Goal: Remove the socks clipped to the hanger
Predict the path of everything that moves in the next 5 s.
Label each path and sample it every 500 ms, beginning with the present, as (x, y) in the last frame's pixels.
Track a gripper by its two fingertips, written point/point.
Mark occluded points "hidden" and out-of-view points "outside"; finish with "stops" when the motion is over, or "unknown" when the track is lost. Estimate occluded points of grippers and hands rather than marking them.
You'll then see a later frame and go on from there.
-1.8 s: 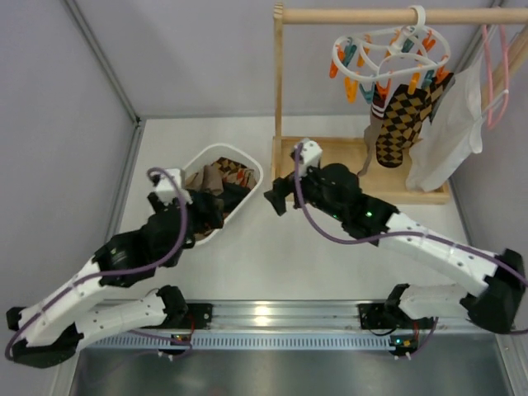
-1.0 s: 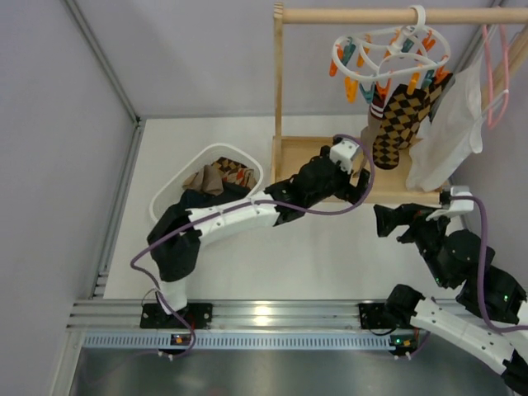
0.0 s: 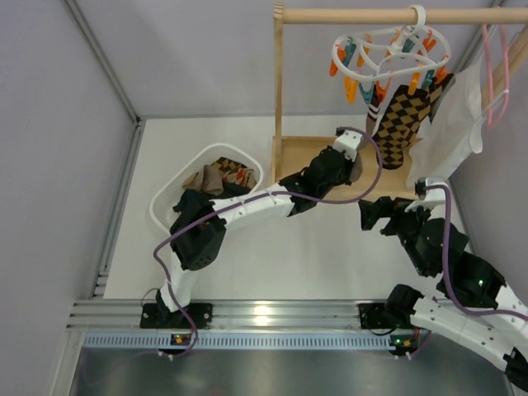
brown sock with striped cuff: (367, 132) (354, 132) (359, 134) (360, 135) (361, 138) (361, 139) (361, 144) (363, 146) (369, 141) (375, 134) (376, 137)
brown argyle sock: (397, 124) (394, 122) (391, 129) (389, 128) (388, 130) (390, 132) (393, 133) stops
robot's left gripper: (353, 161)/(353, 161) (338, 162)/(338, 162) (345, 175)/(345, 175) (345, 179)/(345, 179) (346, 180)/(346, 180) (346, 180)/(346, 180) (349, 181)/(349, 181) (355, 183)/(355, 183) (357, 184)/(357, 184) (366, 193)/(366, 193) (370, 197)/(370, 197)
robot's right gripper: (362, 199)/(396, 197) (368, 149)/(407, 150) (374, 110)/(403, 113) (380, 89)/(406, 91) (370, 89)/(393, 89) (374, 85)/(394, 85) (372, 85)/(391, 85) (374, 85)/(397, 84) (379, 88)/(409, 89) (389, 97)/(418, 96) (378, 90)/(401, 89)

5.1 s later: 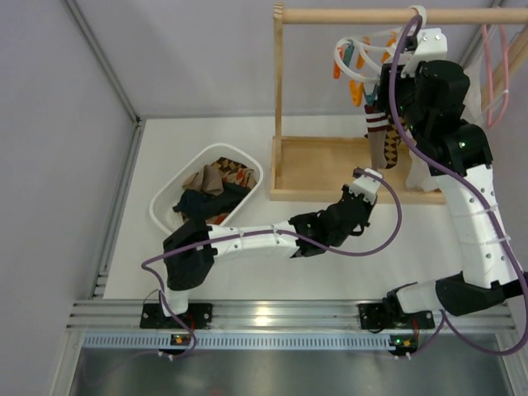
brown sock with striped cuff: (376, 138) (375, 139) (376, 141) (377, 144) (370, 176) (337, 213) (265, 186) (218, 169) (230, 171) (229, 175) (231, 171)
robot's left gripper: (371, 197)/(371, 197) (371, 197)/(371, 197) (372, 197)/(372, 197) (372, 197)/(372, 197) (372, 197)/(372, 197) (340, 203)/(340, 203) (260, 171)/(260, 171) (225, 147)/(225, 147) (224, 159)/(224, 159) (206, 175)/(225, 169) (208, 167)/(236, 161)
robot's right gripper: (379, 89)/(403, 86) (375, 89)/(397, 86) (377, 91)/(396, 89) (381, 90)/(399, 88) (385, 88)/(394, 88) (371, 95)/(396, 93) (379, 141)/(412, 141) (372, 166)/(403, 165) (376, 170)/(407, 169) (366, 176)/(396, 175) (364, 175)/(396, 175)

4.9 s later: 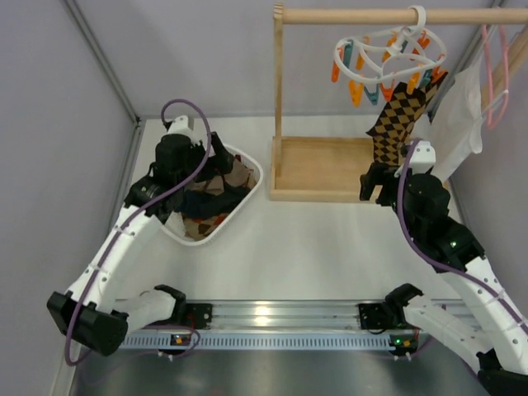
brown argyle sock: (392, 124) (393, 123) (393, 123) (391, 122) (388, 122) (370, 119) (354, 116) (350, 115) (365, 125) (370, 122) (350, 125)
brown argyle sock: (415, 108) (414, 107) (414, 107) (415, 107) (415, 107) (410, 113) (406, 118) (407, 120) (408, 118) (402, 122) (380, 137)
robot's left gripper: (206, 166)/(233, 159) (244, 216)/(270, 224) (235, 223)/(260, 232) (227, 224)/(252, 236) (228, 226)/(252, 239) (219, 215)/(246, 224) (229, 130)/(264, 134) (286, 125)/(323, 135) (260, 126)/(299, 134) (268, 131)/(305, 141) (269, 129)/(306, 140)
robot's right gripper: (364, 175)/(395, 175) (382, 182)/(409, 190) (388, 164)/(414, 172) (382, 154)/(399, 155) (374, 148)/(381, 147) (342, 155)/(343, 154) (311, 156)/(312, 155) (308, 150)/(309, 149) (345, 169)/(345, 169) (335, 168)/(335, 168) (295, 159)/(295, 159)

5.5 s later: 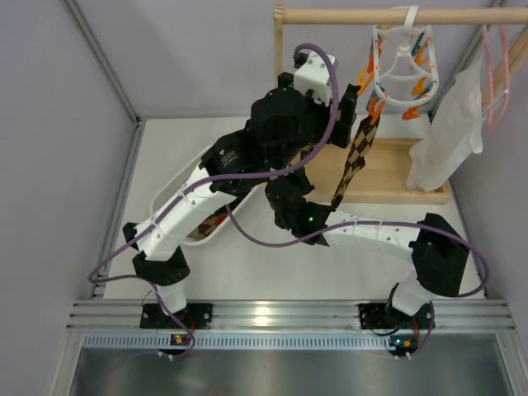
brown argyle sock: (328, 129) hidden hidden hidden (339, 135) (317, 164) (305, 194) (308, 215) (263, 194) (220, 175) (206, 191)
brown argyle sock: (357, 154) (363, 150) (372, 146) (383, 149) (391, 152) (388, 154) (389, 156) (392, 153) (392, 155) (395, 150) (395, 151)
white round clip hanger: (403, 64) (401, 61) (400, 58) (398, 56) stops
robot's left gripper: (314, 100)/(353, 114) (331, 87)/(367, 101) (349, 91)/(378, 102) (354, 83)/(379, 95) (361, 76)/(382, 87) (372, 78)/(379, 81) (351, 94)/(378, 106) (233, 137)/(268, 135) (155, 204)/(185, 197) (158, 212)/(189, 207) (151, 214)/(180, 208)
robot's right gripper: (301, 166)/(301, 166) (312, 171)/(313, 170) (310, 172)/(311, 172) (311, 176)/(312, 176) (316, 179)/(317, 179) (315, 182)/(315, 182) (324, 197)/(324, 197) (316, 207)/(316, 207) (262, 186)/(262, 185) (223, 151)/(223, 151) (206, 193)/(210, 188)

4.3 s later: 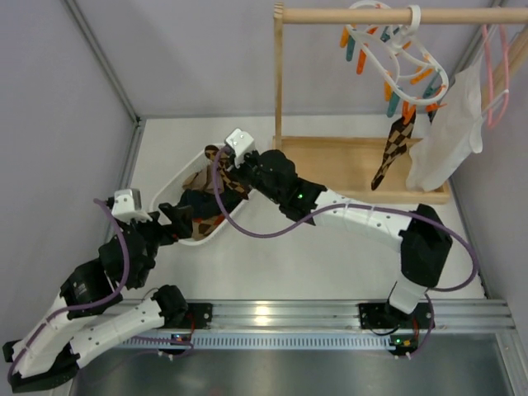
brown argyle sock: (226, 172) (208, 183) (207, 197) (213, 195) stops
brown argyle sock: (395, 148) (394, 153) (396, 150) (395, 151) (394, 151) (394, 153) (394, 150) (380, 152) (372, 155) (381, 162) (406, 173)
robot's left gripper: (159, 212)/(190, 207) (151, 214)/(180, 208) (151, 214)/(180, 208) (155, 214)/(185, 208) (210, 217)/(240, 215) (322, 193)/(347, 206) (369, 167)/(389, 182) (367, 179)/(367, 179) (348, 182)/(348, 182) (378, 199)/(378, 199) (402, 206)/(402, 206)
robot's right gripper: (228, 159)/(229, 158) (215, 179)/(215, 178) (193, 208)/(208, 190) (229, 207)/(255, 186) (306, 210)/(337, 201) (363, 207)/(397, 206) (399, 212)/(425, 209) (380, 209)/(411, 206) (387, 159)/(424, 161) (370, 132)/(407, 133) (391, 128)/(428, 129)

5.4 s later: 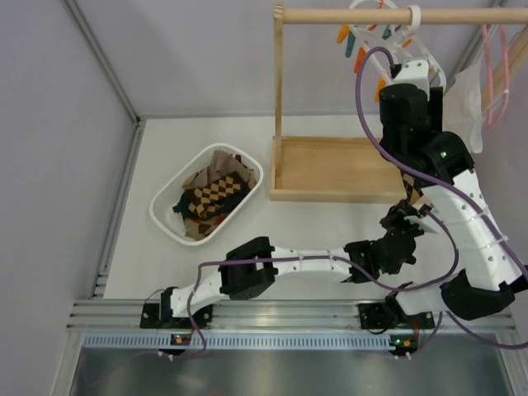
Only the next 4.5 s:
brown argyle sock: (412, 175) (411, 173) (408, 172) (407, 171) (396, 212) (339, 212) (267, 194) (218, 163) (211, 167) (208, 181)
robot's left gripper: (404, 203)/(404, 203) (404, 202)/(404, 202) (405, 202)/(405, 202) (403, 205)/(403, 205) (389, 213)/(389, 213) (328, 213)/(328, 213) (255, 196)/(255, 196) (213, 158)/(213, 158) (217, 159)/(217, 159) (210, 169)/(210, 169)
robot's right gripper: (406, 118)/(434, 117) (398, 110)/(422, 108) (396, 109)/(417, 107) (405, 107)/(415, 106) (396, 107)/(415, 107) (372, 127)/(412, 125) (362, 191)/(395, 182) (341, 212)/(368, 203) (339, 216)/(365, 207) (336, 218)/(362, 209)

